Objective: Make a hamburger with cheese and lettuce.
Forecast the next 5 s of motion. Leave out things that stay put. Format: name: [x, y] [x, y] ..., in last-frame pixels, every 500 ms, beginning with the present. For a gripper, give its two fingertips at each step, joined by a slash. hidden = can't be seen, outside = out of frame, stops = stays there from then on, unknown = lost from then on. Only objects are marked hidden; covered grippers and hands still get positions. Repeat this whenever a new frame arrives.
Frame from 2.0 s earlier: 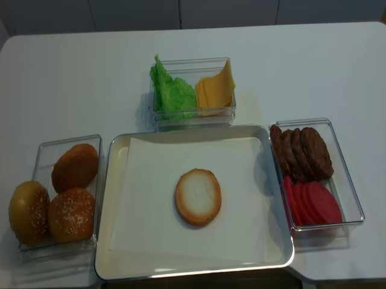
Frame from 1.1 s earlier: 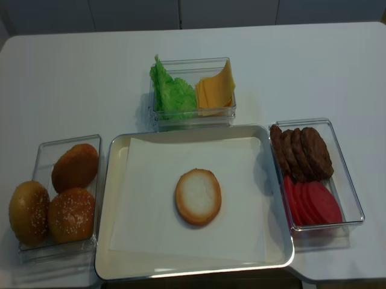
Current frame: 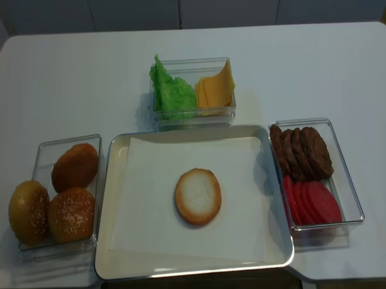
black robot gripper: outside outside outside outside [255, 86]/[286, 88] [186, 64]/[214, 66] [166, 62]/[191, 64] [151, 52]/[176, 55] [150, 63]/[173, 66] [152, 70]/[174, 73] [152, 70]/[175, 72]

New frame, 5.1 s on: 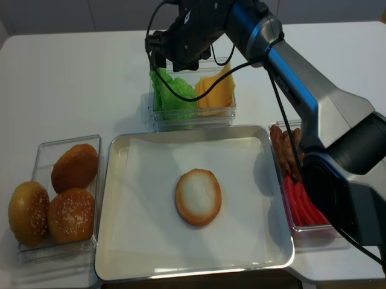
green lettuce leaf: [165, 87] [165, 87] [165, 87] [166, 87] [167, 89] [171, 83] [180, 66] [196, 66] [208, 69] [222, 93] [238, 152]
black robot gripper: [153, 70]/[175, 72] [155, 72]/[171, 73] [158, 76]/[168, 77] [159, 77]/[167, 77] [162, 79]/[166, 79] [166, 74]/[169, 74] [174, 56]/[177, 56] [190, 53]/[193, 53] [201, 55]/[205, 55] [214, 78]/[218, 78] [230, 137]/[234, 138]

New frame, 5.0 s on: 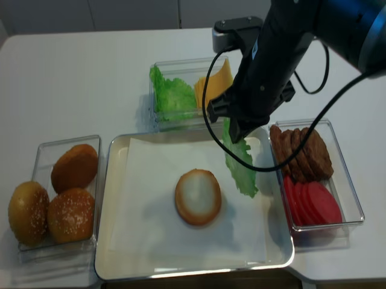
green lettuce leaf: [239, 157] [226, 146] [221, 152] [218, 156] [216, 160] [209, 169] [205, 180] [200, 188] [196, 190] [191, 193] [191, 193]
black robot gripper: [232, 142]/[235, 143] [219, 132]/[222, 133] [213, 139]/[217, 139] [210, 144]/[213, 144] [207, 148]/[211, 148] [199, 159]/[203, 159] [195, 162]/[201, 162] [198, 160]/[209, 158] [205, 158]/[221, 152] [213, 155]/[233, 146] [240, 143]/[261, 135]

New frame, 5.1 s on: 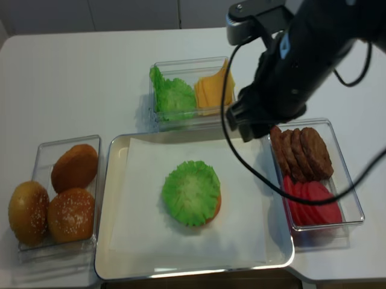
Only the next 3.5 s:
black robot gripper: [245, 141]/[265, 134] [311, 170]/[334, 168] outside outside outside outside outside outside

